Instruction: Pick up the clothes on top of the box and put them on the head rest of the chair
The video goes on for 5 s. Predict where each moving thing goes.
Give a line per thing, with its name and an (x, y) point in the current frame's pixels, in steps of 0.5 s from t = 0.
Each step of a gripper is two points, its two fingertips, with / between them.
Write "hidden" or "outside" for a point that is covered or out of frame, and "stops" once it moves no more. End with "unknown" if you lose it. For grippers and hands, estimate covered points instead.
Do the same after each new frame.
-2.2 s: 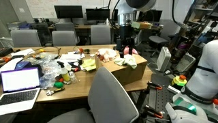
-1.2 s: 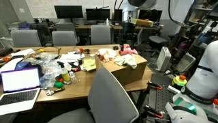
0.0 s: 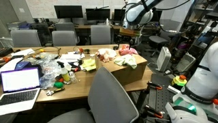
gripper: (129, 49)/(119, 48) (131, 54)/(121, 53) (129, 57)/(119, 56) (132, 59)/(122, 57) (133, 59)/(123, 57) (133, 62)/(124, 60) (133, 63)/(124, 62) (131, 63)/(125, 62) (128, 63)/(126, 62) (125, 59)/(125, 59) (124, 53)/(124, 53)

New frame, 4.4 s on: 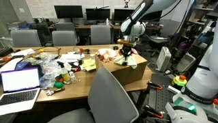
light green cloth: (126, 61) (125, 58) (119, 58) (118, 58) (117, 57) (115, 56) (111, 56) (108, 58) (107, 81) stops
gripper: (125, 60)/(125, 60) (124, 55)/(124, 54) (123, 50)/(123, 50) (124, 48)/(123, 48) (124, 50)/(124, 50) (120, 47)/(120, 48) (115, 46)/(115, 46) (113, 48)/(112, 48) (115, 47)/(111, 49) (120, 43)/(111, 47) (129, 41)/(118, 41)

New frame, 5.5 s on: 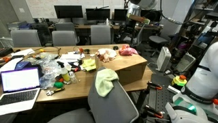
gripper: (131, 43)/(121, 41) (131, 44)/(121, 42) (133, 47)/(124, 45) (132, 48)/(124, 45) (133, 50)/(126, 47) (133, 51)/(127, 49) (133, 53)/(127, 51) (132, 51)/(127, 48) (131, 50)/(126, 46) (129, 50)/(125, 46) (129, 50)/(125, 46)

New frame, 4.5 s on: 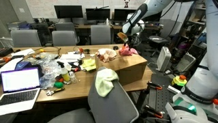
pink shirt with orange print: (128, 51) (128, 51) (127, 51) (126, 52) (126, 51) (126, 51) (123, 50) (122, 48) (121, 49) (120, 51) (118, 52)
gripper: (129, 50)/(125, 46) (129, 50)/(125, 46) (126, 51)/(122, 47) (123, 53)/(119, 50) (121, 53)/(119, 52) (120, 52)/(119, 51) (118, 49)/(118, 48) (119, 46)/(117, 46) (119, 47)/(118, 47) (119, 50)/(117, 49) (120, 51)/(118, 51)

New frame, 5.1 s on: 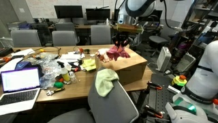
pink shirt with orange print: (118, 53) (114, 55) (114, 54) (118, 57) (121, 60) (124, 61) (118, 61) (120, 64) (125, 68) (126, 69) (125, 75)
gripper: (120, 51)/(118, 51) (120, 54)/(119, 55) (121, 53)/(119, 54) (126, 56)/(124, 57) (134, 58)/(133, 60) (138, 58)/(137, 59) (129, 58)/(128, 59) (131, 61)/(130, 62) (138, 62)/(138, 63) (141, 62)/(141, 64) (135, 63)/(135, 65)

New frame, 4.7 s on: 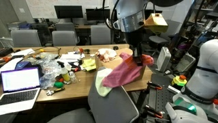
pink shirt with orange print: (126, 70) (124, 78) (121, 86) (119, 93) (117, 96) stops
gripper: (140, 63)/(140, 65) (133, 63)/(133, 64) (131, 62)/(130, 64) (130, 57)/(129, 66) (131, 53)/(128, 62) (130, 43)/(122, 47) (119, 35)/(109, 34) (112, 32)/(101, 31) (112, 34)/(102, 34) (111, 38)/(102, 38) (110, 44)/(101, 44)

